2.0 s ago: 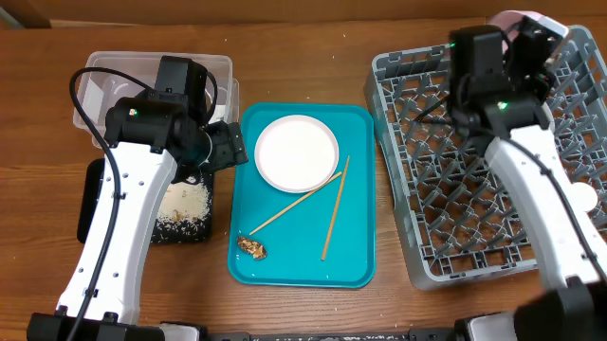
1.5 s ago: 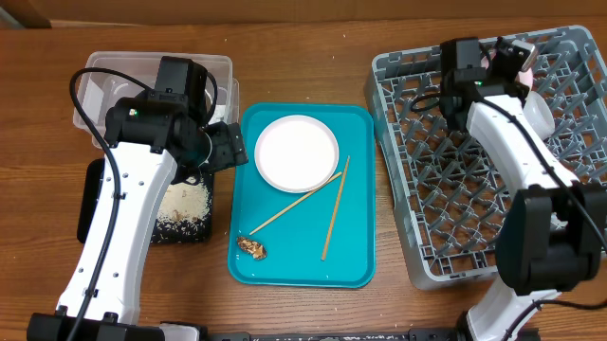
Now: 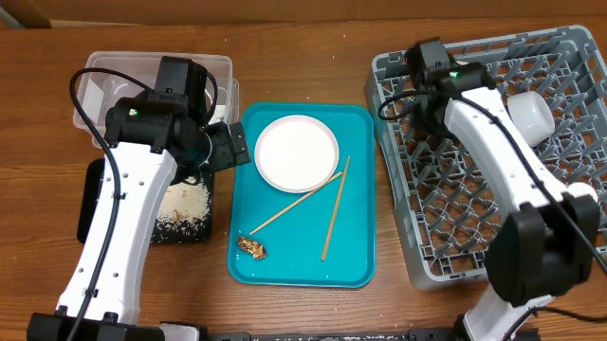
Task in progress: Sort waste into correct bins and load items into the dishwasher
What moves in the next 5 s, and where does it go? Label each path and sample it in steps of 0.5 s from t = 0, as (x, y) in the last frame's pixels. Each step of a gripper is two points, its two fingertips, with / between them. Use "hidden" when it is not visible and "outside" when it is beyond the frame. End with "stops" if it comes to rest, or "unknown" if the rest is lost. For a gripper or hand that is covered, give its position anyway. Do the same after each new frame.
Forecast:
pale pink plate: (296, 153) (296, 155) (295, 156) (304, 142) (351, 68) (402, 69) (414, 99) stops
wooden chopstick: (295, 204) (296, 205) (297, 207) (298, 209) (302, 212) stops
robot's right gripper: (428, 121)/(450, 126) (333, 129)/(356, 130) (329, 154)/(345, 155) (336, 158)/(337, 159) (391, 78)/(391, 78) (468, 80)/(468, 80) (441, 104)/(453, 107) (430, 112)/(455, 120) (345, 167)/(374, 174) (336, 210)/(362, 219) (330, 213)/(354, 221)

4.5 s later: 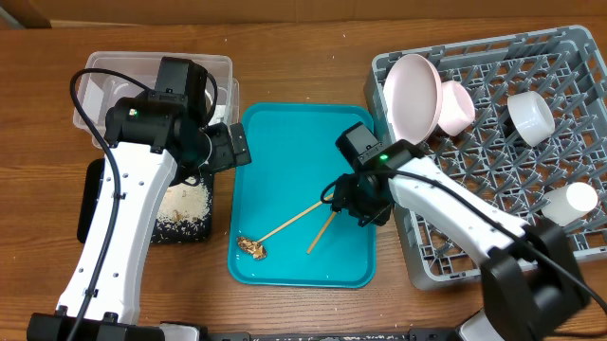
wooden chopstick: (338, 208) (338, 208) (340, 210) (344, 214) (351, 220) (372, 213) (420, 193) (461, 174) (457, 177) (464, 178) (464, 185)
robot's right gripper: (336, 210)/(362, 219) (330, 213)/(354, 221) (336, 216)/(347, 220) (343, 224)/(347, 225) (347, 231)/(348, 231) (362, 219)/(363, 219) (426, 201)/(427, 201) (472, 188)/(472, 187) (458, 194)/(459, 194) (468, 192)/(468, 192) (463, 196)/(463, 196)

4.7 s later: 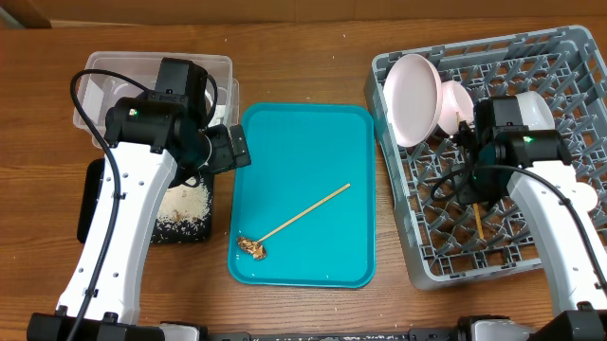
wooden chopstick: (469, 176) (460, 191) (452, 202) stops
brown food scrap: (251, 247) (251, 247) (251, 247) (251, 247) (251, 247) (251, 247) (249, 249) (248, 251) hidden hidden (135, 213)
robot's left gripper: (194, 173)/(243, 158) (194, 173)/(244, 158) (194, 173)/(243, 158) (194, 189)/(244, 174) (227, 245)/(275, 236) (236, 260)/(280, 245) (243, 255)/(263, 247) (249, 251)/(254, 250) (212, 200)/(217, 197) (130, 205)/(133, 200) (133, 219)/(143, 206)
robot's right gripper: (471, 191)/(471, 191) (461, 198)/(461, 198) (449, 199)/(464, 197) (422, 198)/(453, 195) (410, 198)/(452, 194) stops

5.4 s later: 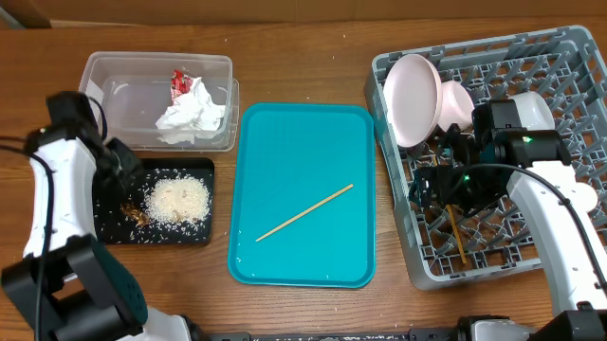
wooden chopstick: (304, 213) (304, 213) (304, 213) (312, 218) (327, 226) (327, 225) (323, 222) (326, 219) (329, 215) (333, 211) (420, 161)
robot's left gripper: (120, 189)/(136, 173) (153, 200)/(186, 181) stops
robot's right gripper: (411, 197)/(455, 200) (371, 155)/(413, 164) (315, 189)/(350, 197) (325, 201)/(348, 207) (334, 194)/(341, 195) (340, 194)/(346, 195) (321, 210)/(342, 211) (309, 216)/(330, 217) (324, 226)/(325, 226) (334, 211)/(334, 211) (424, 160)/(424, 160)

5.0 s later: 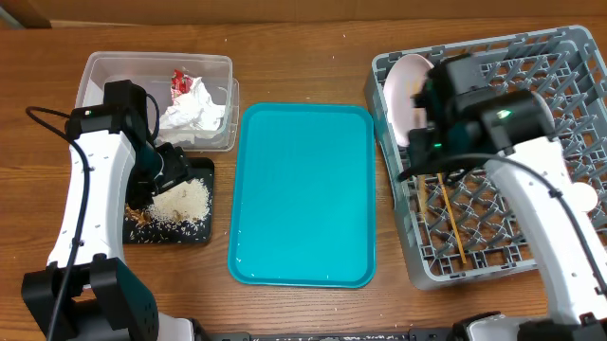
pale pink plate: (413, 99) (413, 99) (409, 94) (406, 89) stops
wooden chopstick: (420, 161) (457, 182) (453, 192) (448, 201) stops
robot's left gripper: (154, 201)/(188, 182) (154, 201)/(188, 183) (154, 201)/(188, 183) (154, 201)/(188, 183) (168, 197)/(205, 183) (188, 209)/(229, 203) (175, 214)/(220, 208) (153, 232)/(210, 225) stops
robot's right gripper: (424, 160)/(424, 160) (455, 185)/(455, 185) (454, 194)/(455, 194) (450, 193)/(458, 191) (407, 186)/(435, 179) (395, 143)/(430, 138) (412, 160)/(456, 164) (450, 181)/(502, 186) (454, 188)/(506, 193) (453, 190)/(506, 194) (456, 187)/(512, 182)

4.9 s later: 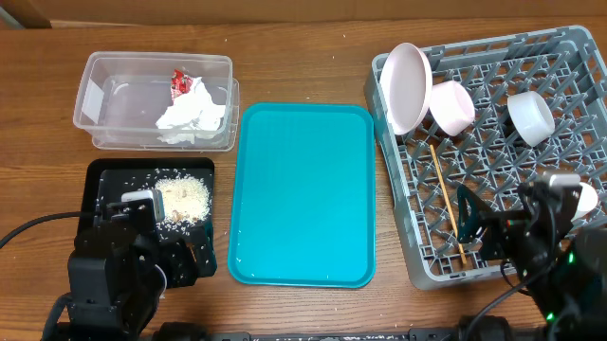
robot's left gripper: (153, 233)/(210, 225) (153, 234)/(210, 225) (153, 234)/(210, 225) (153, 234)/(210, 225) (153, 234)/(210, 225) (153, 234)/(210, 225) (152, 235)/(208, 227) (169, 211)/(218, 207) (174, 192)/(224, 195) (180, 200)/(229, 202) (180, 200)/(229, 202)
robot's right gripper: (459, 188)/(515, 186) (439, 195)/(491, 182) (442, 187)/(494, 179) (438, 192)/(487, 190) stops

